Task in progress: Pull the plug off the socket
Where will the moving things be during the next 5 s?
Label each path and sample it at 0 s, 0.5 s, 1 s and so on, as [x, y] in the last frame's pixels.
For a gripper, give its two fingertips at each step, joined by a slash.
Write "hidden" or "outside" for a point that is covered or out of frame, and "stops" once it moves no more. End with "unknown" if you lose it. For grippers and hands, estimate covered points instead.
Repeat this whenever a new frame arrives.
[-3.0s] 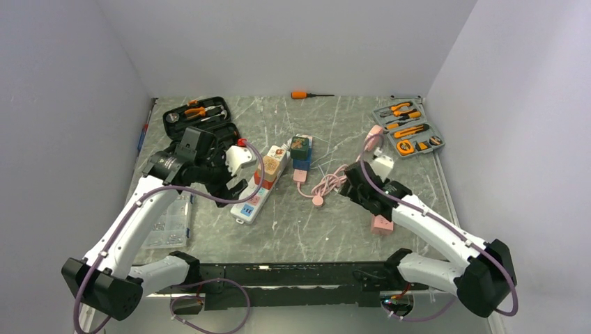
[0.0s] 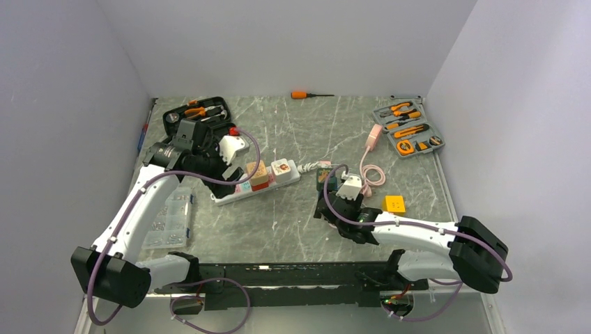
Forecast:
dark green cube adapter: [326, 179] [324, 180] [323, 181] [321, 181] [319, 182] [318, 183] [316, 184] [314, 185] [313, 185] stops
robot's left gripper: [220, 169]/[235, 191] [241, 151]/[249, 180] [306, 169]/[301, 197] [337, 168]/[333, 194] [327, 168]/[325, 188] [312, 183]/[312, 197] [312, 161]/[312, 185] [278, 156]/[281, 181] [269, 170]/[271, 194] [269, 171]/[271, 195] [308, 176]/[304, 202]
robot's right gripper: [319, 204]/[342, 208] [323, 188]/[342, 192] [350, 179]/[368, 187] [362, 190]/[379, 200] [363, 191]/[380, 200] [355, 190]/[371, 198] [348, 183]/[363, 189] [333, 173]/[347, 177] [306, 180]/[319, 180] [306, 188]/[319, 188] [325, 163]/[341, 166]

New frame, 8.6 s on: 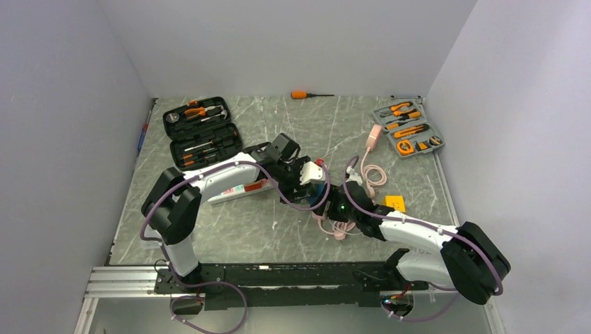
pink cord with round plug: [339, 227] [340, 228] [341, 228] [342, 229] [343, 229] [344, 230] [346, 230] [347, 231] stops
robot's left gripper: [301, 181]/[300, 203] [301, 181]/[300, 203] [316, 162]/[317, 184] [309, 174]/[311, 194] [298, 183]/[300, 201] [316, 160]/[320, 179] [312, 167]/[316, 184] [302, 178]/[305, 195] [301, 176]/[304, 194] [300, 175]/[303, 195] [303, 196]/[303, 217]
robot's right gripper: [312, 207]/[328, 211] [317, 208]/[334, 212] [317, 208]/[335, 213] [317, 208]/[335, 212] [316, 209]/[333, 213] [315, 209]/[333, 213] [315, 209]/[333, 213] [314, 211]/[331, 215] [315, 212]/[325, 213] [321, 212]/[327, 213] [323, 216]/[330, 216]

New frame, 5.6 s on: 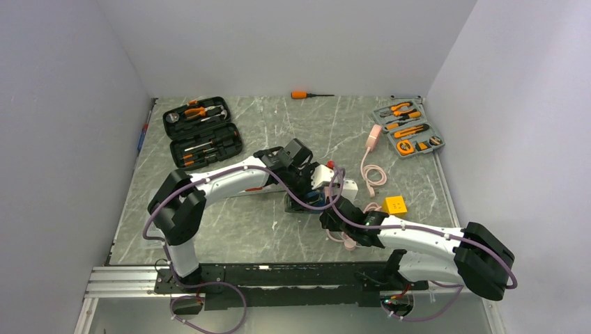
blue cube adapter: [313, 199] [314, 201] hidden hidden hidden hidden hidden hidden [306, 207] stops
pink power strip: [329, 194] [328, 191] [327, 191] [326, 191] [328, 192] [327, 191] [323, 187] [320, 189] [317, 192] stops
pink cord with round plug: [349, 233] [349, 233] [351, 237] [352, 238] [352, 238] [353, 239] [344, 238] [339, 241] [335, 244] stops
robot's left gripper: [310, 191]/[311, 211] [316, 193]/[315, 215] [319, 195]/[317, 217] [321, 198]/[319, 216] [321, 198]/[319, 215] [319, 196]/[317, 215] [314, 190]/[311, 208] [309, 193]/[307, 211] [306, 196]/[303, 213] stops
robot's right gripper: [322, 217]/[328, 218] [321, 217]/[328, 218] [322, 219]/[329, 219] [323, 219]/[329, 220] [324, 219]/[331, 220] [325, 219]/[332, 219] [320, 214]/[326, 215] [315, 217]/[322, 218] [313, 220]/[319, 222] [311, 222]/[317, 224] [310, 221]/[330, 226]

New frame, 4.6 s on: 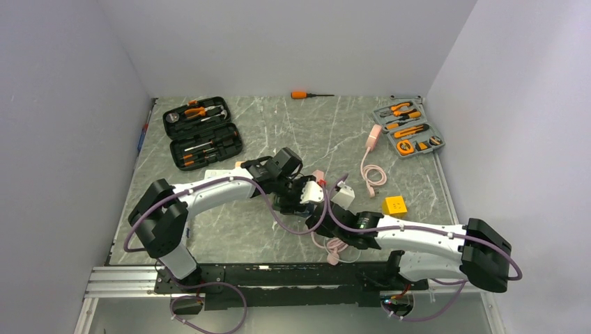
robot's right gripper: [310, 221]/[318, 224] [310, 221]/[331, 225] [308, 220]/[327, 221] [310, 217]/[316, 218] [312, 217]/[319, 219] [308, 218]/[314, 219] [305, 223]/[312, 224] [305, 225]/[312, 227] [308, 225]/[315, 227] [310, 227]/[317, 229] [313, 226]/[320, 229]

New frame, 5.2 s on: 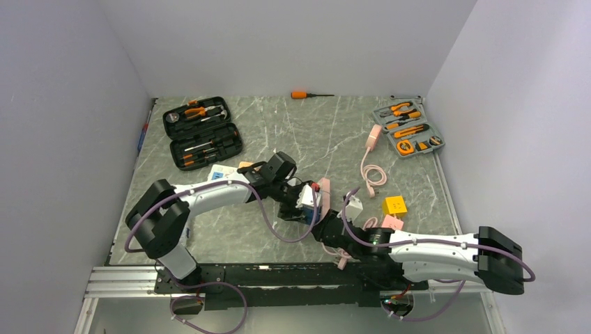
dark green cube adapter: [291, 210] [288, 203] [288, 203] [286, 204] [277, 203] [258, 200] [243, 202] [251, 228] [255, 235] stops
blue cube adapter: [309, 213] [308, 208] [307, 208] [304, 208] [296, 207] [278, 204] [263, 206] [271, 231] [275, 236] stops
pink power strip: [323, 200] [320, 195] [319, 194] [319, 193] [319, 193] [320, 192] [322, 190] [324, 183] [324, 182] [324, 184] [324, 188]
pink cord with round plug: [345, 247] [335, 249] [335, 249] [335, 249] [339, 248] [348, 245] [356, 242] stops
robot's left gripper: [309, 203]/[304, 220] [305, 195]/[299, 211] [304, 193]/[299, 210] [301, 196]/[296, 213] [301, 193]/[296, 210] [258, 181]/[255, 197] [260, 194]/[259, 211] [266, 228]/[264, 245] [277, 217]/[275, 243] [287, 169]/[291, 195] [301, 161]/[304, 186]
robot's right gripper: [315, 229]/[322, 231] [309, 223]/[317, 225] [309, 222]/[316, 224] [309, 224]/[317, 225] [310, 222]/[319, 223] [317, 229]/[325, 229] [326, 225]/[334, 226] [324, 217]/[332, 218] [324, 220]/[332, 221] stops

